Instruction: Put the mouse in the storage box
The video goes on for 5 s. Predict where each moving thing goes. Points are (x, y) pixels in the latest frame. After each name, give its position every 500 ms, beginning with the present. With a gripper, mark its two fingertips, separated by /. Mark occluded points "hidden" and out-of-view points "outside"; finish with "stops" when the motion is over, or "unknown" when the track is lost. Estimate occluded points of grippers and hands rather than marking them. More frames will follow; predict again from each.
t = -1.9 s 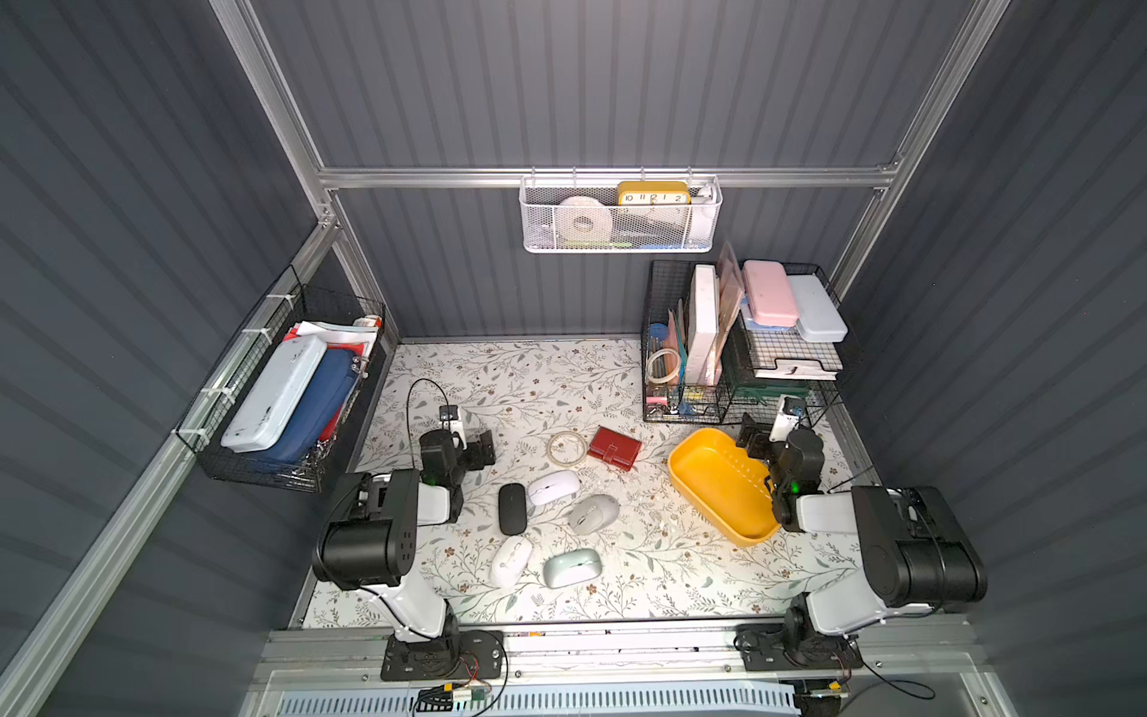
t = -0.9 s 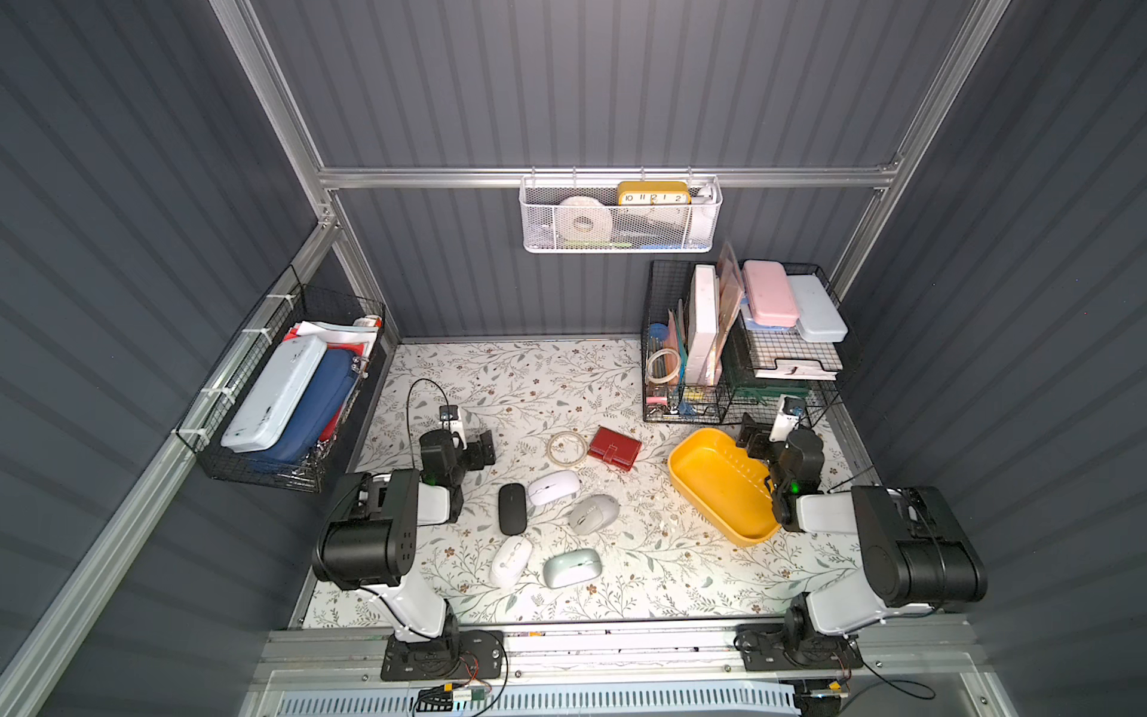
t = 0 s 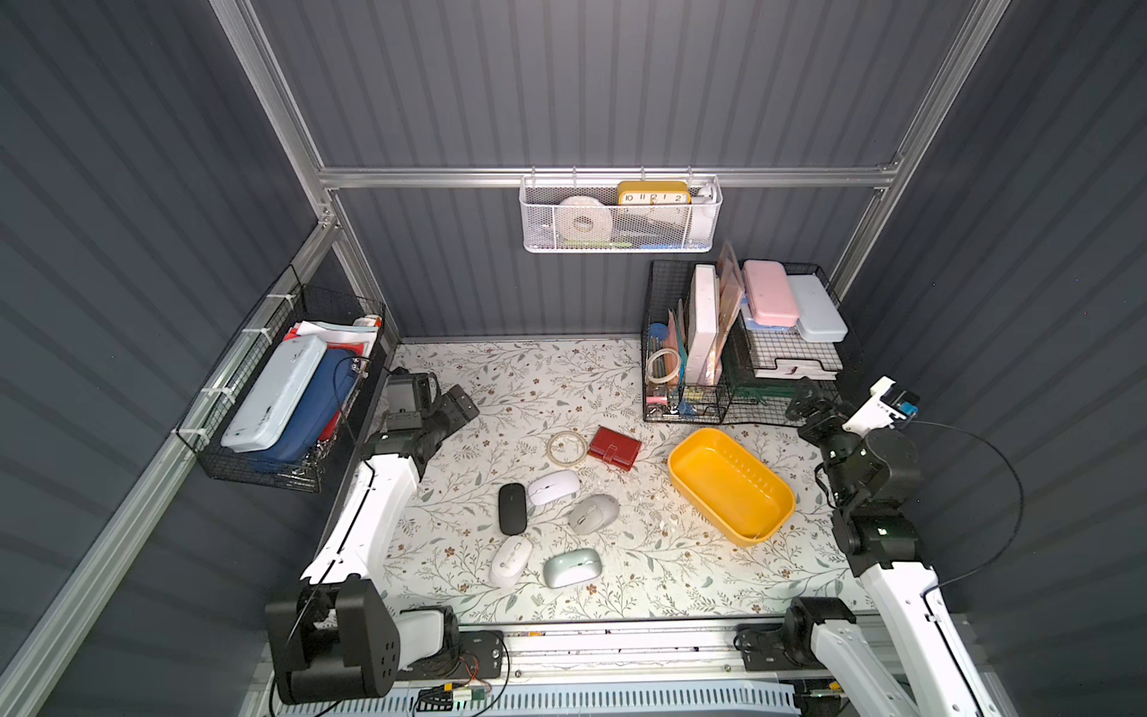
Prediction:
black mouse: (513, 509) (513, 509) (513, 509) (513, 509) (513, 509) (515, 508) (527, 489) (599, 446) (606, 454) stops
robot's left gripper: (433, 426)/(470, 399) (486, 521)/(521, 494) (487, 532)/(529, 511) (492, 522)/(534, 511) (496, 515)/(532, 507) (502, 510)/(530, 504) (517, 488)/(544, 483) (590, 440)/(611, 458) (595, 442)/(610, 469) (597, 445)/(610, 474) (593, 443)/(610, 480)
robot's right gripper: (801, 378)/(841, 401) (734, 458)/(769, 469) (715, 468)/(750, 481) (720, 463)/(756, 477) (721, 460)/(756, 474) (719, 463)/(754, 477) (718, 463)/(752, 478) (675, 438)/(696, 448) (613, 445)/(631, 450) (585, 452)/(602, 457) (586, 455)/(593, 457)

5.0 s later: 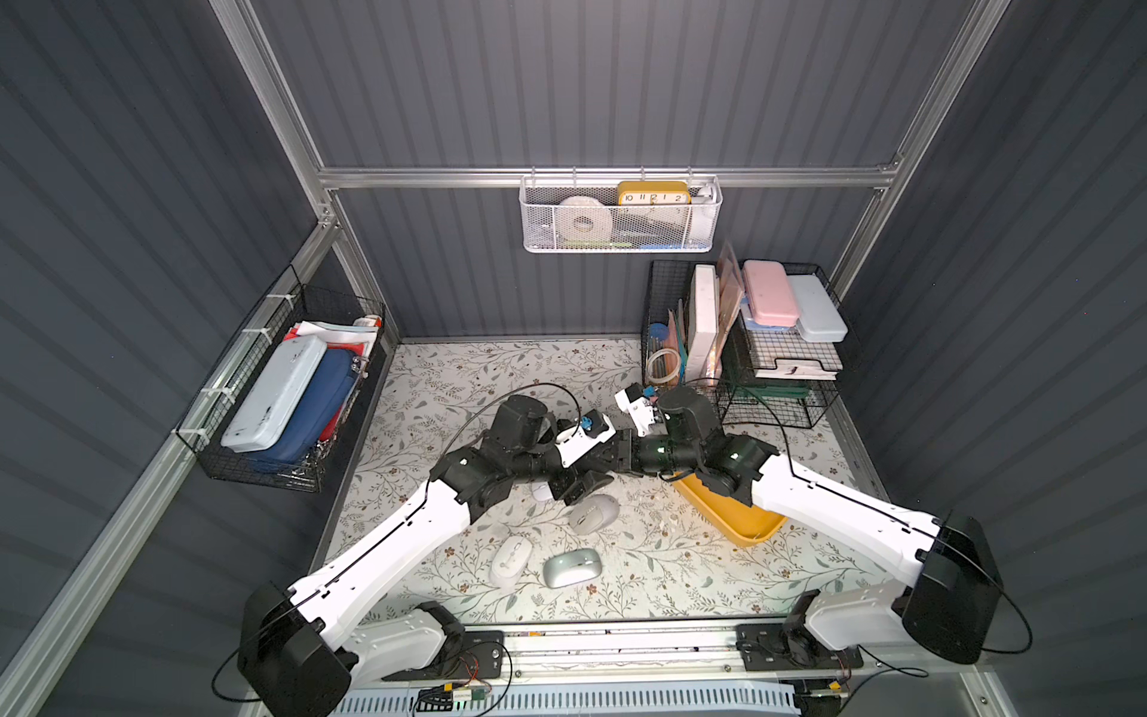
black mouse: (606, 455) (645, 434) (733, 473) (722, 470) (710, 466) (699, 462) (697, 468) (694, 473) stops
robot's left gripper: (593, 443)/(610, 480) (565, 442)/(596, 483) (536, 459)/(576, 487) (532, 464)/(573, 489) (530, 466)/(572, 490) (516, 485)/(561, 496) (505, 511)/(552, 511) (496, 527)/(544, 521) (495, 534)/(543, 526) (491, 554)/(539, 545) (497, 568)/(544, 559)
robot's right gripper: (586, 455)/(593, 457) (633, 431)/(642, 433) (723, 469)/(734, 473) (715, 503)/(727, 507) (689, 479)/(699, 485) (690, 457)/(699, 462) (688, 465)/(701, 472) (687, 461)/(712, 475) (694, 456)/(723, 470) (701, 445)/(732, 459) (704, 441)/(735, 455)

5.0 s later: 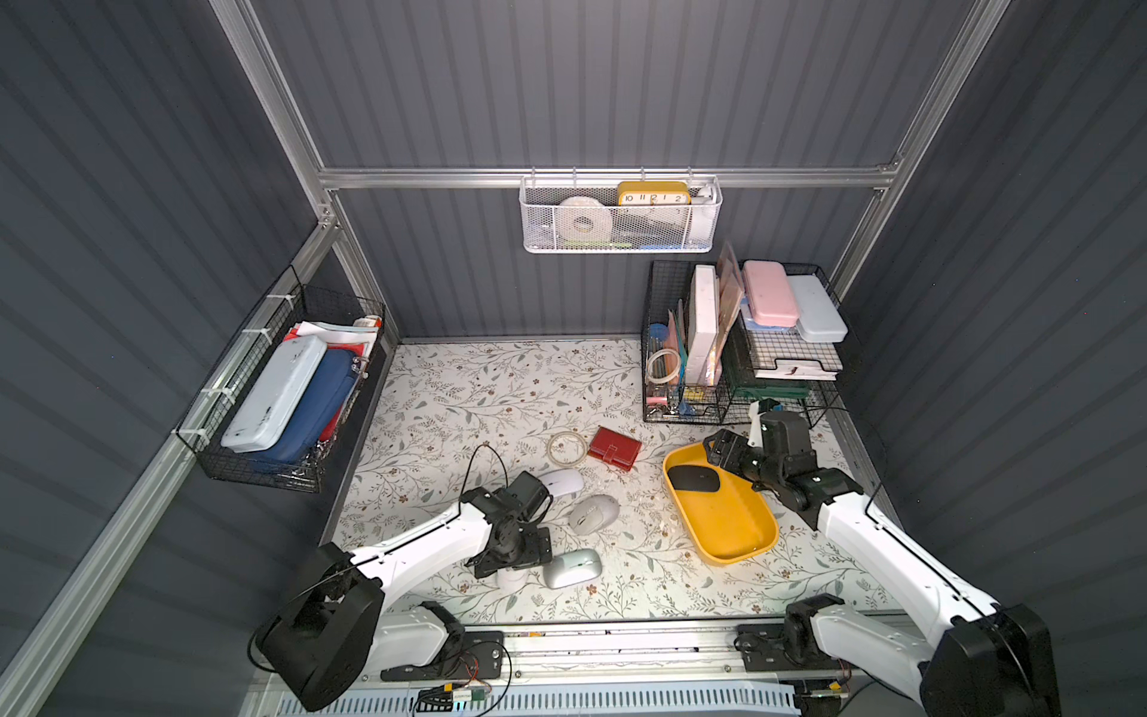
white mouse: (511, 565) (516, 566) (548, 514) (591, 473) (603, 471) (604, 471) (622, 465) (644, 457) (667, 459) (692, 478) (711, 493)
robot's left gripper: (497, 568)/(544, 559) (505, 570)/(535, 564) (529, 508)/(559, 505) (587, 466)/(608, 484) (601, 462)/(618, 485) (601, 464)/(617, 488) (599, 465)/(615, 489) (580, 462)/(611, 496) (520, 494)/(564, 502) (522, 523)/(565, 524) (533, 536)/(574, 538)
robot's right gripper: (704, 441)/(735, 455) (708, 440)/(739, 454) (695, 442)/(721, 454) (639, 443)/(661, 450) (616, 458)/(634, 465) (592, 469)/(606, 475) (590, 470)/(600, 474) (598, 465)/(607, 468) (691, 444)/(701, 450) (701, 484)/(711, 491) (706, 483)/(716, 491)

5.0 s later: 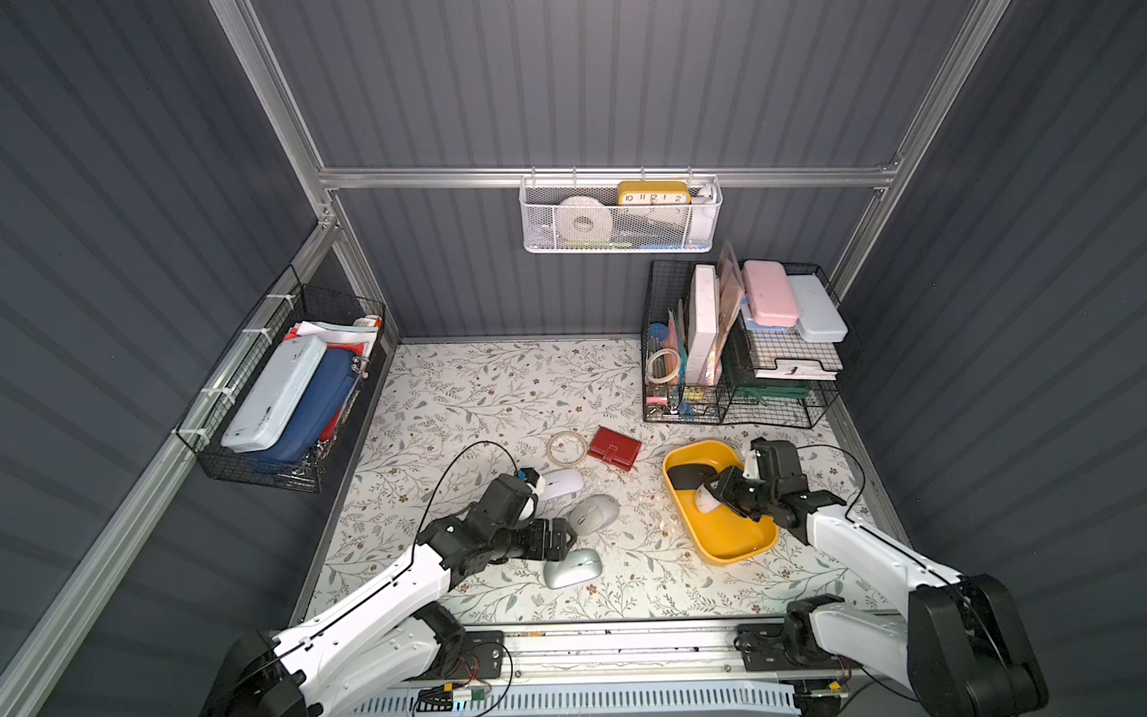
silver mouse: (572, 568) (572, 568) (572, 568) (572, 568) (572, 570) (577, 583) (588, 589) (590, 588) (613, 555) (616, 541) (614, 535)
robot's left gripper: (533, 536)/(574, 538) (536, 539)/(577, 541) (538, 545)/(578, 546) (539, 548)/(580, 549) (545, 556)/(585, 558) (561, 576)/(600, 586) (567, 580)/(608, 604) (576, 581)/(602, 597) (598, 554)/(624, 569) (600, 531)/(624, 552) (598, 524)/(622, 546)
robot's right gripper: (706, 483)/(716, 491) (703, 477)/(712, 485) (696, 484)/(711, 496) (700, 477)/(724, 494) (716, 460)/(746, 478) (725, 453)/(756, 471) (731, 453)/(765, 471) (731, 454)/(765, 471) (707, 447)/(728, 466) (631, 457)/(649, 468) (610, 495)/(629, 501)

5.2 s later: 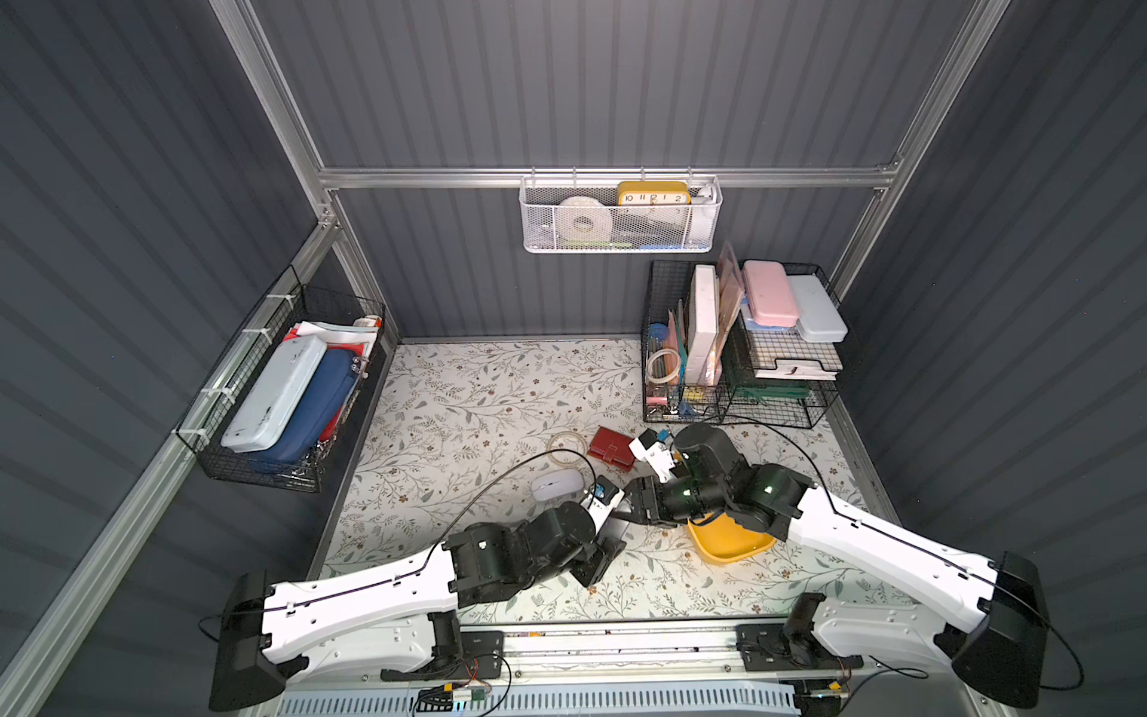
silver mouse: (613, 532) (613, 531) (642, 499) (696, 472) (717, 508) (715, 518) (718, 524) stops
robot's left gripper: (598, 521)/(622, 543) (598, 522)/(622, 544) (590, 511)/(632, 547) (582, 520)/(624, 554) (576, 525)/(618, 557) (576, 526)/(618, 558) (576, 527)/(617, 559) (570, 517)/(612, 542) (582, 494)/(620, 517) (580, 509)/(615, 528) (582, 513)/(613, 532)
robot's right gripper: (606, 512)/(623, 514) (598, 524)/(608, 526) (612, 485)/(621, 488) (707, 450)/(715, 456) (707, 502)/(717, 508) (701, 512)/(713, 519) (707, 505)/(728, 518) (730, 482)/(759, 497) stops

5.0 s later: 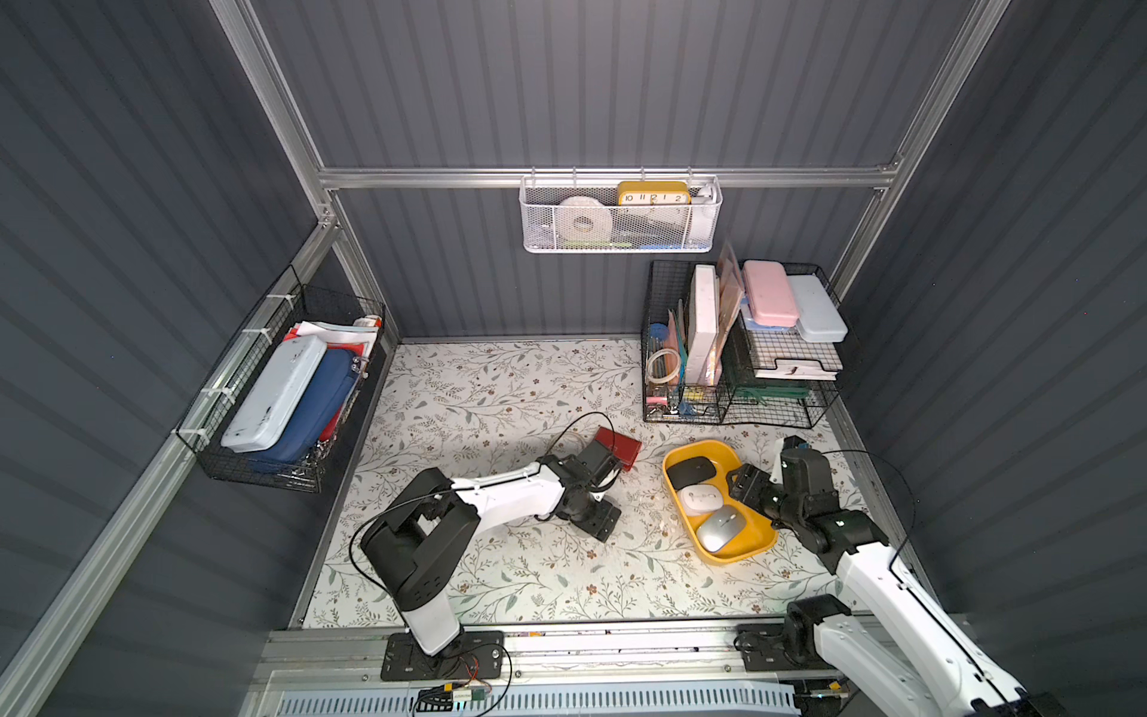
grey mouse: hidden hidden hidden (632, 507) (631, 506) (631, 505) (652, 486) (694, 464) (713, 469) stops
robot's left gripper: (582, 513)/(613, 532) (592, 519)/(617, 536) (601, 520)/(626, 537) (617, 514)/(639, 533) (614, 514)/(637, 533) (611, 513)/(634, 533) (604, 504)/(640, 534) (596, 507)/(632, 536) (590, 506)/(627, 534) (579, 503)/(618, 531) (569, 503)/(608, 529)
robot's right gripper: (727, 475)/(756, 491) (725, 478)/(754, 494) (706, 456)/(728, 474) (634, 479)/(654, 493) (618, 500)/(634, 510) (612, 508)/(624, 515) (616, 497)/(630, 504) (692, 444)/(706, 453) (702, 465)/(714, 476) (697, 464)/(708, 476) (703, 462)/(723, 479)

